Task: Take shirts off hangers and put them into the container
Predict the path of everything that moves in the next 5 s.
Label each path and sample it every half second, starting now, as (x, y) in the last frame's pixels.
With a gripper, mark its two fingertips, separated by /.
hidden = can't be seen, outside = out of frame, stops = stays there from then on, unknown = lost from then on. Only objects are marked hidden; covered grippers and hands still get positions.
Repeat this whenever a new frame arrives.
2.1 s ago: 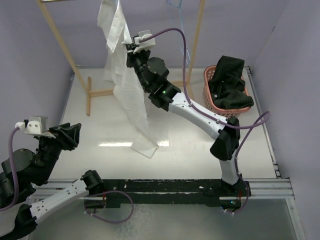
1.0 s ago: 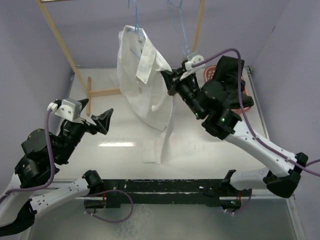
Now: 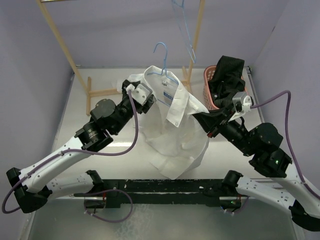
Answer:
white shirt: (171, 120) (170, 122) (169, 124) (170, 125) (168, 126) (167, 127) (168, 129) (170, 131) (171, 130) (172, 128) (174, 126)
blue wire hanger: (166, 90) (165, 92) (165, 95) (166, 96) (161, 98) (156, 100) (157, 99) (159, 97) (157, 96) (158, 95) (160, 94)
robot's left gripper: (141, 81)/(154, 91) (135, 70)/(145, 78) (142, 80)/(150, 87) (146, 78)/(154, 86) (150, 83)/(150, 83) (140, 86)/(140, 86) (134, 83)/(134, 84) (139, 84)/(139, 84) (135, 81)/(136, 82) (136, 81)/(136, 82) (139, 77)/(139, 77)
robot's right gripper: (192, 111)/(192, 111) (189, 114)/(189, 114) (190, 116)/(190, 116) (190, 118)/(190, 118) (189, 118)/(189, 118) (182, 119)/(187, 113) (194, 120)/(204, 113) (185, 113)/(194, 108) (171, 120)/(177, 115) (177, 113)/(177, 113) (221, 105)/(221, 105)

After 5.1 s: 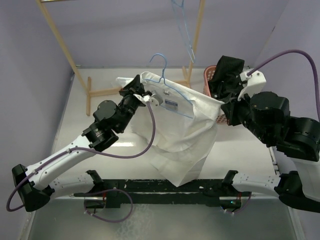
white shirt: (174, 126) (167, 116) (163, 112) (161, 114) (161, 114) (164, 114) (178, 121) (161, 138) stops
blue wire hanger: (161, 94) (149, 81) (144, 77) (143, 78) (143, 80) (147, 88) (150, 109) (150, 111) (153, 120) (157, 122) (157, 122)
robot's left gripper: (138, 75)/(138, 75) (128, 66)/(128, 66) (119, 66)/(119, 66) (116, 68)/(116, 68) (117, 69)/(117, 69) (120, 73)/(120, 73) (126, 84)/(126, 84) (124, 89)/(124, 89) (130, 98)/(130, 98) (136, 100)/(136, 100) (136, 99)/(136, 99)
robot's right gripper: (225, 104)/(225, 104) (233, 106)/(242, 105) (201, 122)/(212, 117) (184, 111)/(194, 106) (186, 106)/(195, 103) (215, 97)/(215, 97) (234, 101)/(234, 101) (198, 125)/(206, 118) (196, 126)/(201, 119) (167, 122)/(172, 116) (162, 123)/(165, 118)

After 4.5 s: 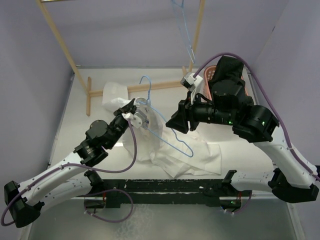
blue wire hanger: (157, 122) (157, 121) (163, 118) (204, 118) (190, 76) (164, 37) (159, 24) (154, 24) (157, 23) (161, 20) (160, 21)
robot's left gripper: (136, 100)/(136, 100) (136, 99)/(136, 99) (134, 92)/(141, 98) (124, 97)/(132, 103) (119, 108)/(127, 113) (120, 111)/(127, 116) (118, 112)/(126, 116) (117, 111)/(124, 116) (117, 112)/(124, 116) (117, 112)/(125, 116) (120, 112)/(127, 117)
robot's right gripper: (167, 122)/(171, 116) (161, 123)/(164, 119) (168, 119)/(168, 119) (206, 124)/(206, 124) (186, 76)/(186, 76) (167, 43)/(167, 43) (158, 30)/(158, 30) (154, 33)/(154, 33) (156, 29)/(156, 29) (160, 22)/(160, 22) (157, 36)/(162, 34)

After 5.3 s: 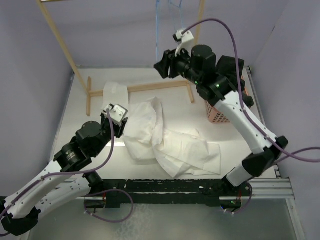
white shirt: (161, 139) (161, 139) (161, 139) (161, 139) (160, 138) (156, 137) (156, 137) (158, 140) (165, 134) (196, 109) (224, 64)
robot's left gripper: (120, 112)/(127, 117) (122, 113)/(130, 116) (112, 114)/(115, 113) (117, 107)/(118, 106) (120, 109)/(122, 108) (136, 116)/(137, 116) (150, 126)/(150, 126) (162, 133)/(162, 133) (163, 130)/(164, 130) (144, 100)/(147, 101) (121, 104)/(125, 106)
robot's right gripper: (155, 64)/(164, 61) (176, 126)/(185, 123) (183, 145)/(192, 145) (182, 153)/(195, 154) (178, 156)/(190, 158) (171, 151)/(182, 153) (160, 142)/(171, 144) (157, 140)/(166, 141) (163, 139)/(163, 139) (211, 83)/(212, 83) (248, 15)/(249, 15)

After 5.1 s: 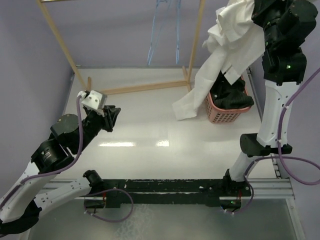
white shirt: (230, 50) (242, 59) (227, 85) (223, 91) (224, 92) stops
robot's left gripper: (116, 105)/(120, 107) (110, 112)/(115, 114) (109, 118)/(114, 120) (110, 121)/(114, 123) (108, 119)/(115, 123) (107, 121)/(114, 125) stops
robot's right gripper: outside (263, 16)/(263, 16) (228, 67)/(229, 68) (216, 92)/(216, 92) (212, 87)/(222, 91) (215, 71)/(225, 74) (198, 88)/(209, 87) (200, 92)/(209, 91) (202, 96)/(206, 95) (200, 102)/(204, 102) (183, 110)/(192, 109)

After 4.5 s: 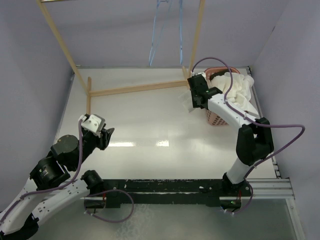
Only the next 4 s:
robot's left gripper: (107, 123)/(114, 127) (107, 123)/(114, 127) (106, 123)/(114, 127) (106, 123)/(114, 127) (106, 123)/(114, 127) (106, 123)/(114, 127) (105, 122)/(119, 129) (111, 117)/(129, 126) (107, 114)/(126, 121)
robot's right gripper: (198, 103)/(204, 103) (183, 111)/(191, 110) (184, 108)/(192, 108) (193, 101)/(193, 101) (255, 55)/(255, 55) (226, 97)/(226, 97) (217, 90)/(232, 96) (235, 81)/(254, 86) (218, 98)/(235, 99)

